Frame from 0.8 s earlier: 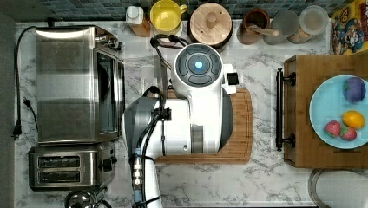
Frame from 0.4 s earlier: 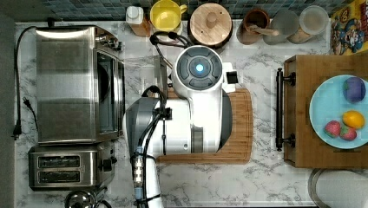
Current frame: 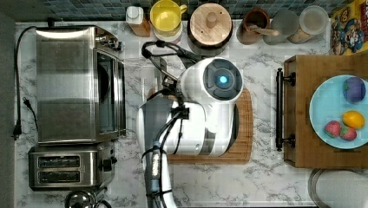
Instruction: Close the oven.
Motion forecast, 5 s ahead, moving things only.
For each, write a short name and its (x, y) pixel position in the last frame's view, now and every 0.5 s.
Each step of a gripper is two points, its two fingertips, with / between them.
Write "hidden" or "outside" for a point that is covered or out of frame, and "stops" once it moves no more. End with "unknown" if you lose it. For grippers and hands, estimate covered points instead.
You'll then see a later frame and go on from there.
gripper: (183, 92)/(179, 90) (191, 95)/(187, 95) (190, 106)/(186, 106) (186, 105)/(183, 104) (181, 105)/(177, 105) (175, 102)/(172, 102) (170, 100)/(167, 100) (167, 101)/(164, 101) (167, 100)/(164, 100) (165, 100)/(162, 100) (150, 98)/(146, 99)

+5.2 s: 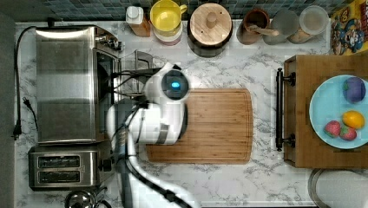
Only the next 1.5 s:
glass toaster oven door with metal handle: (135, 95) (125, 95) (116, 95) (108, 95)
gripper: (148, 97)/(144, 97) (128, 96)/(123, 97) (102, 104)/(97, 105) (98, 107)/(94, 108)

